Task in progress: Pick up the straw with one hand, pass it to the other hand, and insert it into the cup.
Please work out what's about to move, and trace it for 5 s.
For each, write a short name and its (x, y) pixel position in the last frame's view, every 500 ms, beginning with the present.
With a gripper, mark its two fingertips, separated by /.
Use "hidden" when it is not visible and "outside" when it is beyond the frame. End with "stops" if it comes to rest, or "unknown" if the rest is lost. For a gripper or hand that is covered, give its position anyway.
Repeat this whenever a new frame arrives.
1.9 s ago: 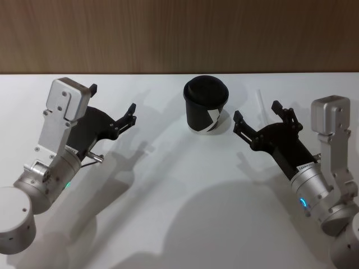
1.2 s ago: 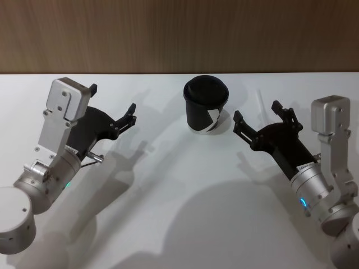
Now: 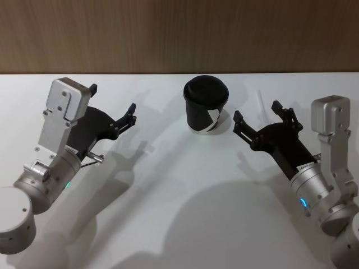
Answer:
robot's right gripper: (238, 113)/(275, 103) (243, 113)/(281, 103) (253, 115)/(289, 107) (251, 120)/(288, 112) (250, 123)/(286, 116) (252, 125)/(288, 119) (251, 129)/(287, 123) (252, 132)/(287, 126) (253, 136)/(288, 130) (255, 137)/(289, 131) (255, 138)/(289, 132)

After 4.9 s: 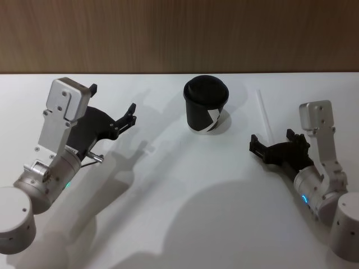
white straw: (268, 126) (268, 126) (268, 126) (268, 126) (267, 122) (266, 118) (267, 98) (262, 70) (246, 56) (226, 52) (211, 50)
robot's right gripper: (255, 138)/(289, 132) (254, 140)/(288, 134) (255, 141)/(283, 136) (262, 140)/(276, 138) (269, 140)/(271, 140) (271, 137)/(272, 137) (276, 116)/(278, 116) (276, 91)/(278, 90) (260, 81)/(262, 80) (245, 80)/(247, 78) (234, 79)/(235, 78)

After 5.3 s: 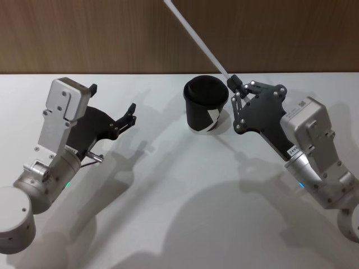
robot's left gripper: (95, 86)/(133, 105) (100, 80)/(137, 100) (108, 74)/(144, 90) (130, 71)/(162, 80) (147, 68)/(175, 72) (153, 59)/(175, 56) (165, 51)/(184, 44) (179, 49)/(196, 38) (187, 46)/(203, 34) (192, 44)/(208, 30) (194, 42)/(211, 28)

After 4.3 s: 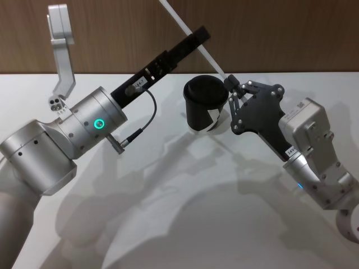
white straw: (204, 50) (204, 50) (204, 50) (204, 50) (203, 50) (203, 50) (203, 50) (202, 50) (198, 46) (195, 34) (197, 22)
robot's left gripper: (190, 45)/(206, 32) (194, 43)/(210, 29) (195, 41)/(211, 28) (199, 38)/(208, 30) (200, 37)/(202, 36) (200, 37)/(201, 37) (200, 37)/(201, 36) (201, 38)/(201, 37) (196, 33)/(197, 33) (193, 19)/(194, 19) (198, 9)/(199, 10)
robot's right gripper: (228, 79)/(230, 77) (228, 79)/(230, 77) (228, 79)/(230, 77) (228, 79)/(230, 77) (228, 79)/(230, 77) (228, 79)/(230, 77) (224, 80)/(232, 73) (214, 86)/(239, 65) (208, 93)/(247, 60) stops

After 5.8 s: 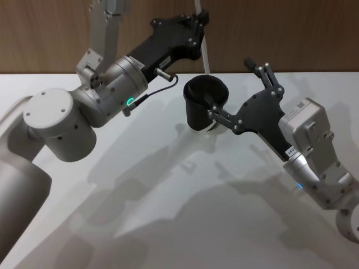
white straw: (201, 21) (204, 21) (208, 24) (211, 27) (211, 31) (210, 33) (212, 32) (212, 32) (213, 33) (213, 36) (213, 44)
robot's left gripper: (204, 12)/(206, 13) (208, 13)/(210, 14) (212, 17)/(213, 18) (216, 21)/(217, 22) (214, 25)/(216, 26) (214, 27)/(215, 28) (215, 26)/(217, 27) (216, 23)/(217, 24) (216, 27)/(218, 28) (216, 30)/(217, 31) (217, 32)/(219, 33)

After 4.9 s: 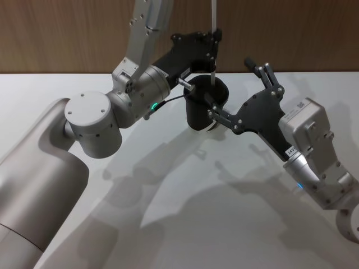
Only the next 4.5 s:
white straw: (214, 38) (213, 71) (216, 73) (219, 75) stops
robot's left gripper: (217, 31)/(219, 32) (216, 32)/(222, 35) (210, 27)/(232, 39) (204, 24)/(237, 43) (204, 25)/(237, 44) (198, 28)/(231, 48) (193, 28)/(225, 48) (203, 24)/(233, 45) (211, 25)/(240, 48) (212, 26)/(241, 51)
robot's right gripper: (208, 93)/(247, 60) (208, 93)/(247, 60) (208, 93)/(247, 60) (208, 93)/(247, 60) (208, 93)/(247, 60) (208, 86)/(249, 54) (210, 75)/(254, 43) (221, 55)/(266, 30) (225, 41)/(270, 20) (225, 37)/(270, 15)

